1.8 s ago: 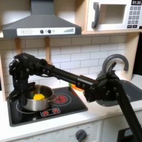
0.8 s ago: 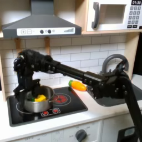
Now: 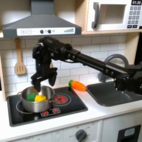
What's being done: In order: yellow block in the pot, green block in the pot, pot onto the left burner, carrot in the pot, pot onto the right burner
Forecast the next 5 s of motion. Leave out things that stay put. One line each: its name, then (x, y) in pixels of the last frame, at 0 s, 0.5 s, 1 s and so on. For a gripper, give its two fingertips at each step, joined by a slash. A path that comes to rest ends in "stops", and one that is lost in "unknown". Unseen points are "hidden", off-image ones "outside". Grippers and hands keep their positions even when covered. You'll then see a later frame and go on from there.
black robot gripper: (39, 92)/(52, 86) (53, 94)/(65, 88) (58, 93)/(70, 87) (64, 91)/(75, 86) (69, 90)/(80, 84) (72, 88)/(83, 83) (75, 87)/(85, 82) (77, 87)/(86, 82) (74, 91)/(83, 86) (73, 92)/(82, 86) (72, 92)/(82, 86)

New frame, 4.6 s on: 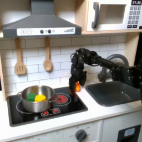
orange toy carrot: (75, 85) (75, 85) (75, 85) (75, 85) (75, 85) (76, 84) (79, 80) (83, 77) (76, 77) (66, 79) (57, 81)
black robot gripper: (73, 92)/(82, 86) (72, 91)/(82, 86) (71, 91)/(82, 86) (71, 90)/(81, 86) (70, 89)/(81, 85) (71, 89)/(81, 86) (74, 86)/(85, 83) (78, 83)/(88, 80) (71, 84)/(81, 81) (61, 86)/(71, 82) (52, 88)/(62, 84)

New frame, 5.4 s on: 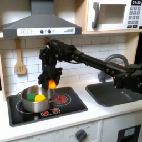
orange toy carrot: (51, 83) (48, 89) (44, 92) (41, 94) (41, 93) (43, 91) (40, 91) (39, 91) stops
black robot gripper: (46, 90)/(57, 86) (43, 96)/(54, 92) (40, 99)/(52, 94) (37, 100)/(51, 95) (40, 93)/(53, 88) (46, 89)/(59, 84) (50, 90)/(63, 85) (53, 91)/(66, 86) (53, 92)/(66, 87) (51, 93)/(64, 88) (49, 94)/(61, 90)

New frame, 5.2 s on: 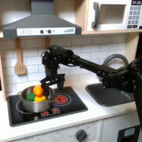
steel pot: (38, 99) (38, 99) (38, 99) (41, 99) (47, 97) (53, 95) (60, 93) (62, 93) stops
orange toy carrot: (38, 91) (37, 91) (38, 92) (42, 91) (47, 90) (53, 88) (59, 86) (61, 86) stops
yellow block: (40, 99) (40, 99) (41, 99) (45, 99) (50, 97) (56, 95) (62, 93) (64, 93) stops
green block: (31, 98) (30, 98) (31, 98) (35, 97) (41, 95) (47, 93) (52, 91) (55, 91) stops
black robot gripper: (47, 96)/(60, 91) (49, 98)/(59, 95) (52, 99)/(58, 97) (56, 98)/(60, 97) (62, 96)/(65, 95) (68, 94)/(71, 94) (73, 93)/(76, 93) (73, 92)/(80, 92) (67, 86)/(80, 82) (65, 76)/(79, 72) (64, 66)/(78, 62)

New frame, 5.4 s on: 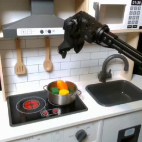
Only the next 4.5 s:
black robot gripper: (64, 59)/(77, 53) (58, 54)/(72, 49) (52, 49)/(67, 46) (47, 44)/(60, 45) (46, 43)/(55, 43) (46, 37)/(50, 37) (45, 32)/(48, 32) (44, 30)/(47, 29) (43, 30)/(46, 30) (41, 33)/(43, 33)

